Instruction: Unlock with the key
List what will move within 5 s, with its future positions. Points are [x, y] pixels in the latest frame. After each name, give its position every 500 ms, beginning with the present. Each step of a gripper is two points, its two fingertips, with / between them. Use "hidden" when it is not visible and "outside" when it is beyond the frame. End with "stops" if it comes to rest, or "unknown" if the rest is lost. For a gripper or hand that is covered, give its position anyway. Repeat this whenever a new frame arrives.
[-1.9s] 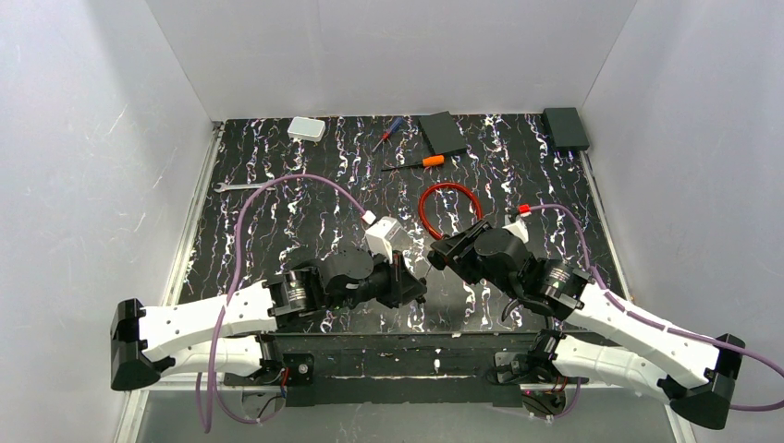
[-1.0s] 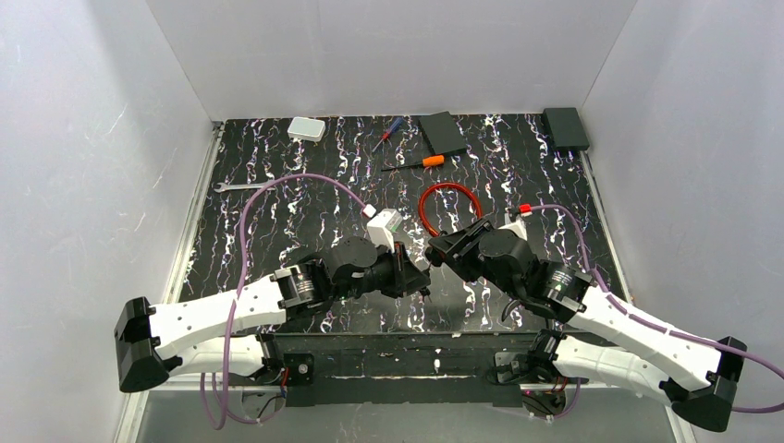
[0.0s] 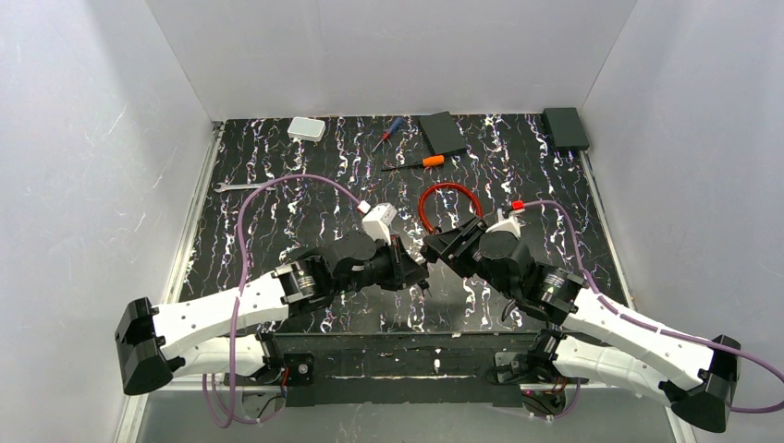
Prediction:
orange and black padlock: [431, 252] [429, 250] [428, 249] [428, 248] [428, 248] [428, 248] [427, 246] [422, 245] [418, 246] stops
black-headed keys on a ring: [424, 279] [421, 277] [419, 276] [420, 274] [420, 272] [421, 271] [420, 268] [414, 265] [409, 266] [406, 268] [404, 270]
robot's left gripper: [426, 270]/[427, 270] [423, 268]/[424, 268] [423, 268]/[423, 268] [422, 265]/[422, 265] [422, 264]/[422, 264] [423, 262]/[424, 262] [421, 257]/[421, 257] [415, 256]/[415, 256] [411, 257]/[411, 257] stops

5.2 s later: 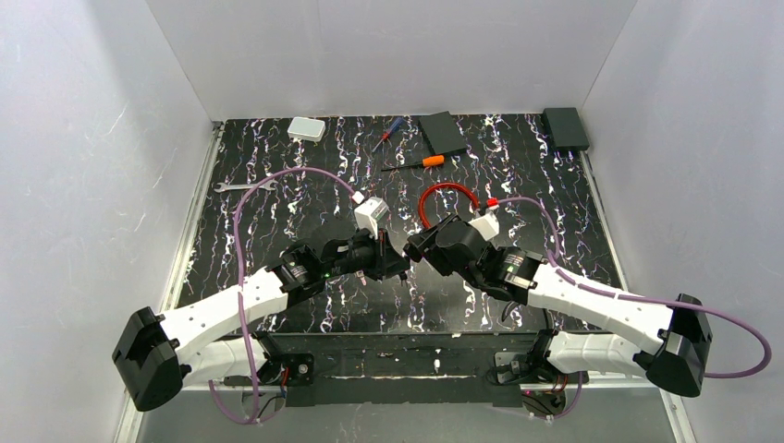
orange and black padlock: [414, 251] [410, 254] [407, 254] [404, 254] [404, 259] [408, 274] [408, 276] [406, 275] [404, 274] stops
black-headed keys on a ring: [403, 272] [401, 274] [396, 274] [393, 273] [393, 278] [397, 290] [397, 297] [396, 296] [393, 296] [388, 299] [382, 302]
robot's left gripper: [408, 261]/[408, 261] [405, 264]/[405, 264] [400, 265]/[401, 265] [397, 263]/[397, 264] [387, 255]/[401, 266] [385, 247]/[401, 258] [381, 259]/[398, 271] [383, 267]/[398, 278] [395, 268]/[406, 275] [400, 268]/[403, 270] [388, 274]/[391, 277]
robot's right gripper: [411, 239]/[422, 252] [408, 243]/[419, 256] [403, 244]/[415, 257] [401, 244]/[414, 256] [400, 256]/[414, 268] [399, 264]/[413, 275] [402, 266]/[415, 277] [397, 268]/[411, 279] [397, 265]/[410, 276] [397, 255]/[417, 274] [400, 246]/[423, 261]

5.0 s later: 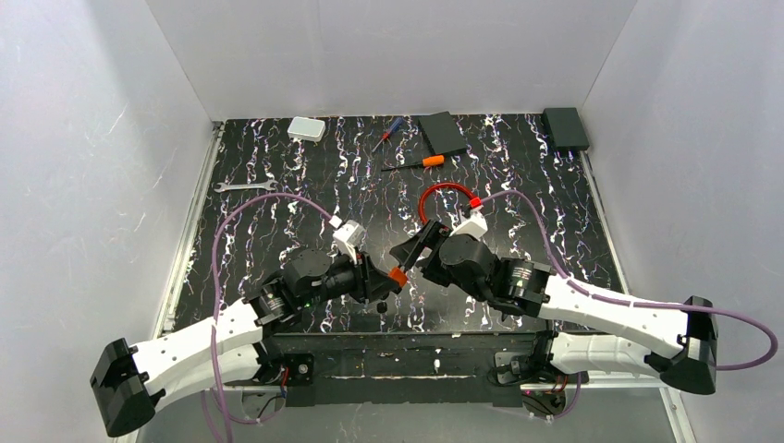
robot's right gripper: [394, 249]/[417, 262] [394, 252]/[414, 265] [395, 254]/[403, 259] [403, 255]/[408, 254] [401, 267]/[406, 258] [406, 249]/[423, 245] [393, 257]/[414, 257] [398, 256]/[420, 259] [392, 253]/[396, 253] [386, 264]/[389, 259] [392, 280]/[404, 251]

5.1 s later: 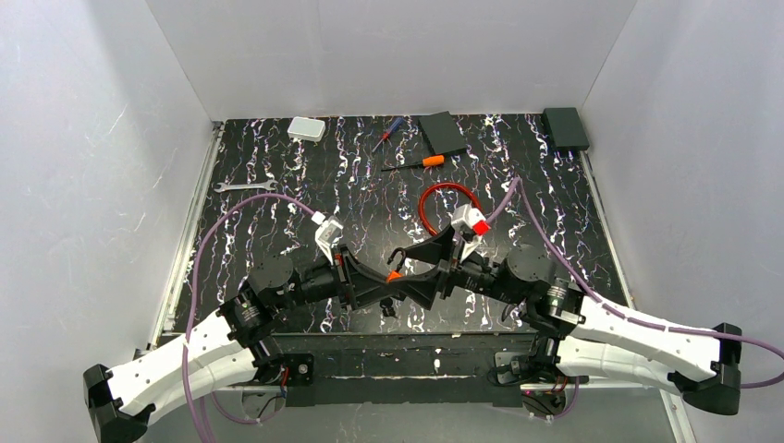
orange and black padlock: [396, 273] [397, 273] [396, 273] [394, 276] [392, 281] [380, 282] [359, 275] [350, 265] stops
black-headed keys on a ring: [387, 307] [387, 310] [386, 310] [388, 307] [388, 308] [379, 304] [358, 292] [348, 290] [344, 285] stops
robot's left gripper: [395, 284]/[396, 287] [395, 284]/[396, 287] [395, 284]/[396, 287] [394, 285]/[396, 288] [388, 283]/[395, 294] [339, 271]/[359, 281] [313, 258]/[342, 268] [281, 257]/[313, 269] [277, 255]/[310, 266] stops
robot's right gripper: [391, 280]/[403, 251] [389, 286]/[402, 258] [389, 283]/[397, 264] [390, 272]/[391, 270] [391, 274]/[391, 274] [384, 276]/[384, 276] [360, 267]/[361, 267] [353, 253]/[360, 248] [352, 258]/[365, 248] [359, 265]/[373, 250] [355, 263]/[357, 259]

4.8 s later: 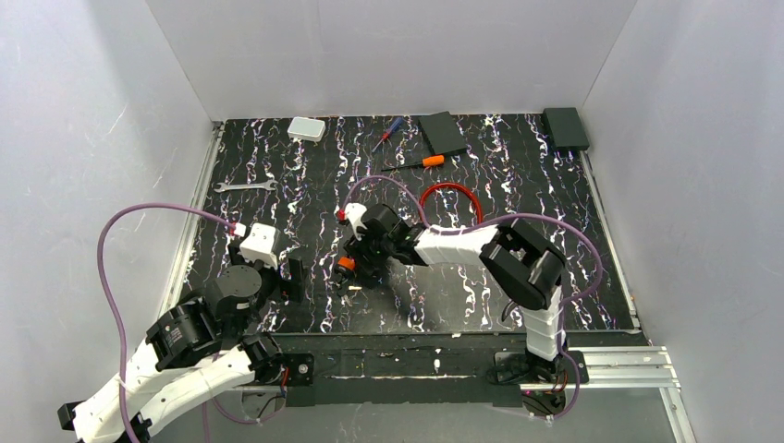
orange and black padlock: [347, 263] [353, 262] [356, 261] [361, 260] [369, 262] [369, 262] [371, 261] [376, 258] [385, 250] [393, 239] [396, 228]
black-headed keys on a ring: [344, 285] [342, 281] [341, 279] hidden [347, 285] [346, 285] [343, 285] hidden hidden [376, 267] [381, 257]
robot's left gripper: [275, 255]/[309, 266] [273, 255]/[307, 265] [273, 255]/[307, 265] [294, 256]/[329, 272] [347, 252]/[369, 280] [350, 251]/[370, 277] [359, 262]/[364, 269] [366, 251]/[373, 261] [373, 255]/[380, 265] [390, 247]/[391, 255] [396, 236]/[396, 243]
robot's right gripper: [356, 266]/[369, 250] [355, 261]/[356, 260] [373, 256]/[373, 256] [374, 249]/[379, 244] [413, 264]/[447, 252] [438, 263]/[473, 253] [438, 268]/[473, 257] [426, 262]/[457, 256] [390, 254]/[411, 252] [389, 236]/[399, 235] [396, 235]/[413, 231]

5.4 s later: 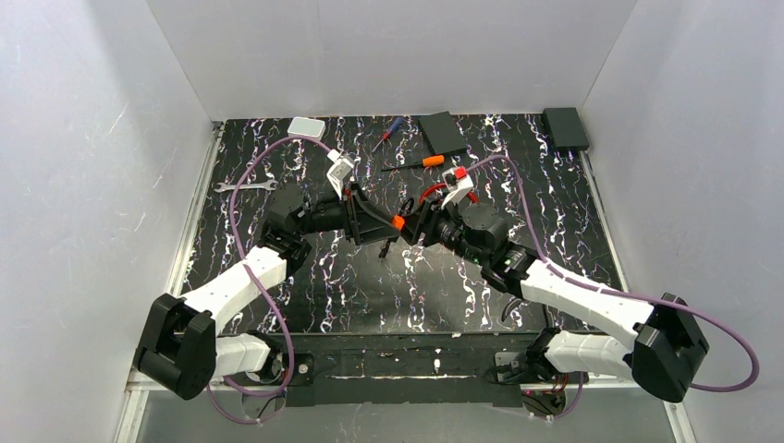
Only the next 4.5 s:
orange and black padlock: [399, 219] [399, 216] [373, 221] [343, 227] hidden hidden [348, 245] stops
black-headed keys on a ring: [385, 248] [386, 246] [363, 250] [337, 254] [337, 267] stops
robot's left gripper: [398, 225]/[398, 232] [397, 221]/[398, 228] [394, 224]/[396, 231] [338, 226]/[350, 228] [336, 250]/[348, 251] [335, 244]/[360, 246] [301, 199]/[337, 207] [285, 213]/[320, 220] [279, 209]/[315, 215] [280, 209]/[315, 215]
robot's right gripper: [390, 220]/[404, 217] [421, 220]/[440, 211] [399, 203]/[422, 201] [433, 217]/[462, 221] [438, 231]/[466, 234] [438, 233]/[468, 236] [417, 257]/[445, 255] [374, 254]/[399, 248] [368, 256]/[388, 249] [378, 254]/[382, 253]

